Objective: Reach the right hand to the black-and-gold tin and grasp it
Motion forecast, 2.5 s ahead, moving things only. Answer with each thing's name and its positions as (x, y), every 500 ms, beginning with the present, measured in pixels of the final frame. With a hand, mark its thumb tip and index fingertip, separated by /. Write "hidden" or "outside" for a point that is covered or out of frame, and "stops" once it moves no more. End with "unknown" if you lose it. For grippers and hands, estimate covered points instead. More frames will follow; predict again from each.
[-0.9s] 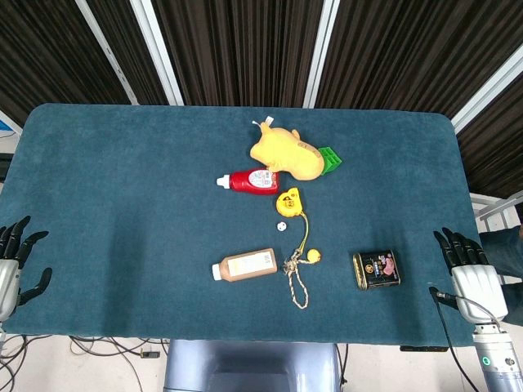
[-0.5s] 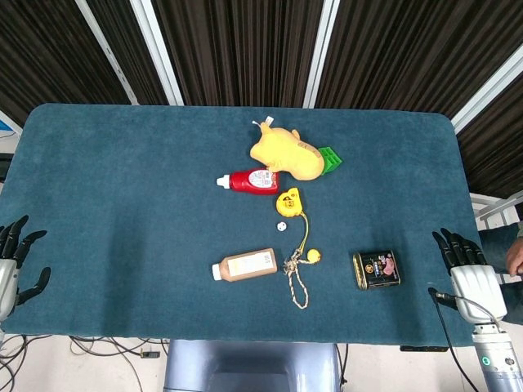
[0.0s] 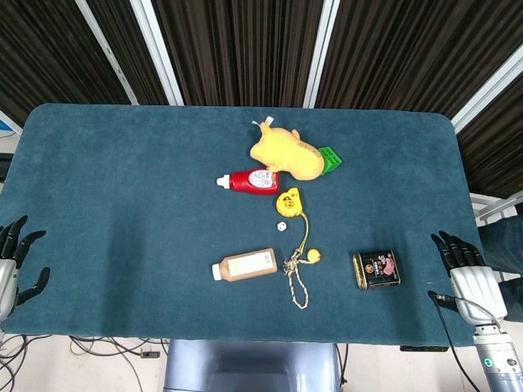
black-and-gold tin: (377, 269) (377, 269) (377, 269) (377, 269) (375, 267) (368, 254)
right robot hand: (429, 292)/(431, 235) (417, 292)/(409, 239) (399, 289)/(384, 240) (384, 285)/(367, 243) (380, 283)/(365, 246) (373, 275)/(359, 234)

